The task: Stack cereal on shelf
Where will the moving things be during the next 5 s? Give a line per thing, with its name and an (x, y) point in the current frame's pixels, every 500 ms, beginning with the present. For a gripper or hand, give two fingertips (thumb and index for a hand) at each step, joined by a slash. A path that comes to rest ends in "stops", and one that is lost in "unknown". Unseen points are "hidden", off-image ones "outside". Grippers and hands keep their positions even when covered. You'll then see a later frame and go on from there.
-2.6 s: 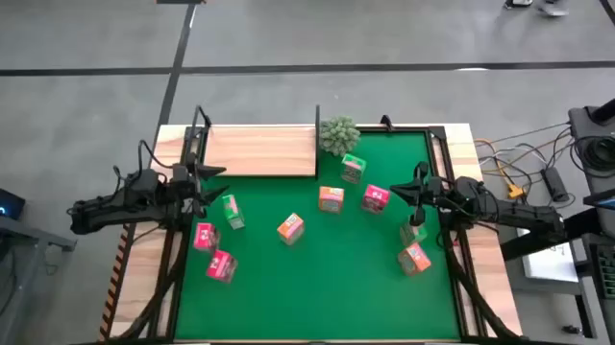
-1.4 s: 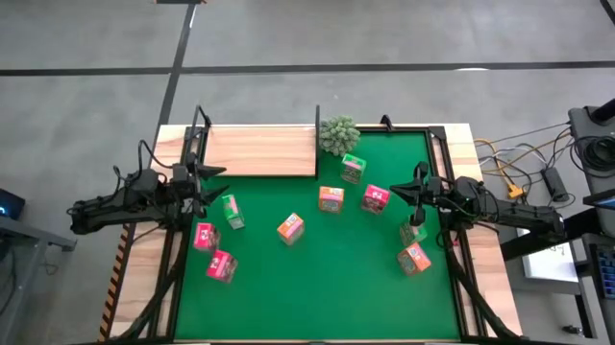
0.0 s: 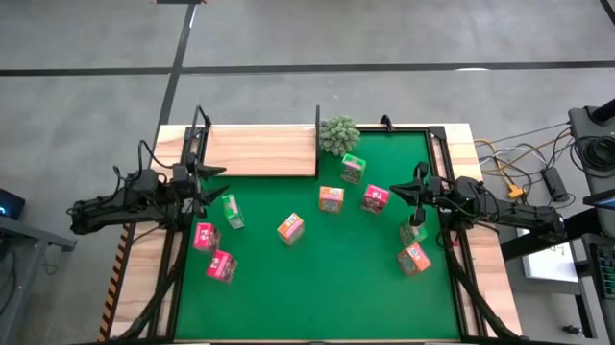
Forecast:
robot's left gripper: (228, 170)/(230, 184) (228, 170)/(230, 184) (227, 167)/(228, 180) (228, 155)/(228, 168) (242, 159)/(243, 172) (249, 166)/(248, 181) (254, 177)/(253, 193) (256, 175)/(256, 193) (253, 167)/(255, 186) stops
robot's right gripper: (386, 191)/(386, 191) (386, 191)/(386, 191) (387, 186)/(387, 186) (386, 178)/(386, 178) (368, 171)/(368, 171) (344, 170)/(344, 170) (335, 173)/(335, 173) (331, 192)/(331, 192) (333, 195)/(333, 194) (329, 203)/(332, 189) (329, 201)/(332, 182)

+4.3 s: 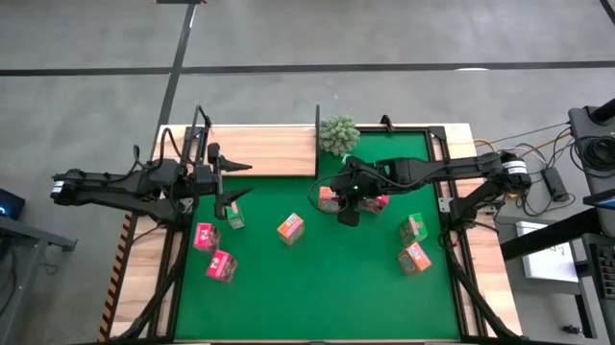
orange cereal box: (331, 199) (331, 199) (331, 199) (326, 195) (313, 183) (301, 172) (286, 158) (270, 142) stops
robot's left gripper: (253, 167)/(255, 186) (254, 168)/(256, 186) (254, 169)/(257, 187) (255, 170)/(257, 188) (252, 169)/(254, 187) (236, 148)/(243, 164) (228, 146)/(235, 162) stops
robot's right gripper: (331, 200)/(333, 191) (329, 201)/(333, 181) (329, 200)/(331, 185) (329, 199)/(330, 190) (326, 194)/(327, 185) (309, 177)/(311, 168) (294, 151)/(295, 141) (274, 142)/(275, 132) (267, 137)/(268, 129) (268, 143)/(269, 134) (266, 145)/(269, 130)

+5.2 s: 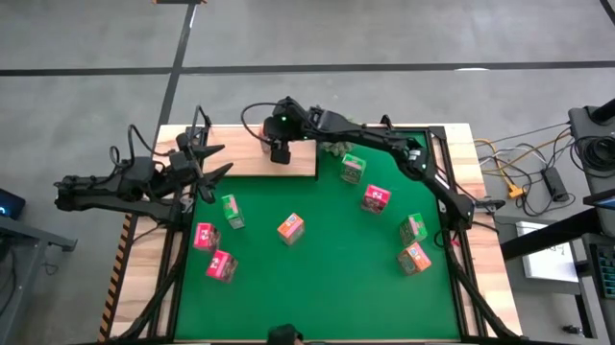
robot's left gripper: (227, 147)/(234, 163) (240, 154)/(247, 169) (256, 158)/(262, 174) (262, 150)/(268, 167) (273, 145)/(278, 162) (276, 151)/(279, 167) (261, 147)/(263, 163) (263, 124)/(263, 140) (270, 124)/(269, 139) (271, 119)/(269, 137) (271, 114)/(270, 138)
robot's right gripper: (266, 141)/(269, 125) (289, 154)/(289, 148) (309, 181)/(309, 181) (327, 182)/(327, 182) (341, 183)/(341, 183) (354, 178)/(354, 178) (356, 180)/(356, 180) (356, 178)/(356, 178) (356, 172)/(356, 172) stops

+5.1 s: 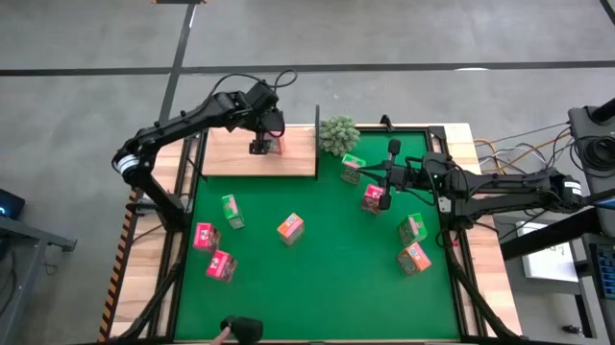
orange cereal box: (272, 139) (272, 139) (272, 139) (267, 136) (250, 128) (237, 123) stops
hand on the left: (229, 343)/(229, 328) (228, 343)/(230, 321) (227, 343)/(229, 324) (220, 343)/(221, 326) (198, 340)/(199, 319) (183, 335)/(182, 314) (181, 335)/(180, 315) (181, 335)/(179, 313) (180, 334)/(178, 312) (185, 333)/(180, 316) (195, 332)/(184, 323)
robot's left gripper: (273, 117)/(271, 140) (272, 120)/(271, 140) (271, 124)/(270, 138) (269, 126)/(268, 136) (244, 117)/(244, 127) (235, 112)/(236, 122) (233, 115)/(235, 125) (232, 118)/(234, 127) (231, 116)/(233, 128) (229, 115)/(231, 129) (245, 103)/(249, 116)

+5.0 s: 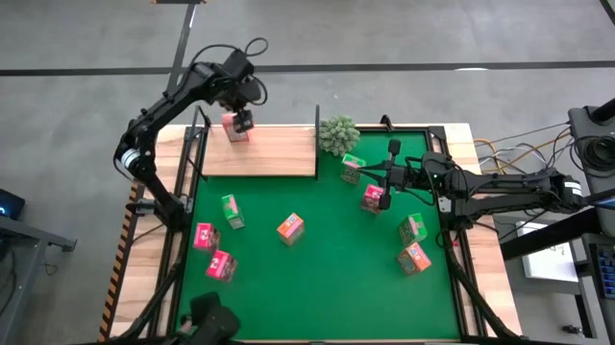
hand on the left: (195, 332)/(184, 323) (196, 334)/(187, 327) (194, 342)/(183, 335) outside outside outside outside outside outside outside outside
robot's left gripper: (245, 103)/(249, 116) (252, 118)/(252, 119) (243, 120)/(243, 120) (238, 124)/(238, 124) (237, 122)/(237, 122) (226, 141)/(226, 141) (225, 134)/(225, 134) (221, 130)/(221, 130) (223, 137)/(223, 137) stops

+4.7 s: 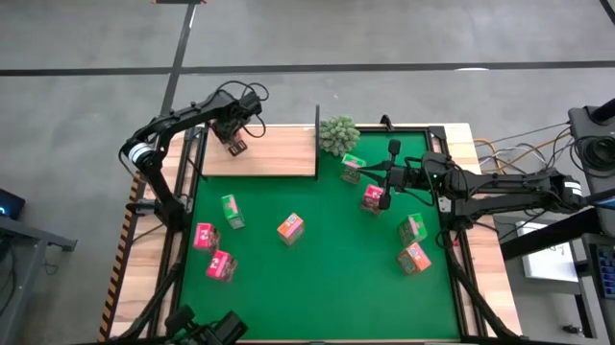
robot's left gripper: (221, 136)/(221, 136) (219, 136)/(219, 136) (220, 136)/(220, 136) (230, 141)/(230, 141) (279, 169)/(279, 169) (279, 199)/(279, 199) (271, 193)/(271, 193) stops
robot's right gripper: (357, 169)/(357, 169) (357, 169)/(357, 169) (357, 169)/(357, 169) (357, 169)/(357, 169) (357, 169)/(357, 169) (356, 173)/(356, 173) (340, 174)/(340, 174) (345, 182)/(345, 182) (348, 184)/(348, 184) (353, 172)/(355, 169) (351, 170)/(357, 156)

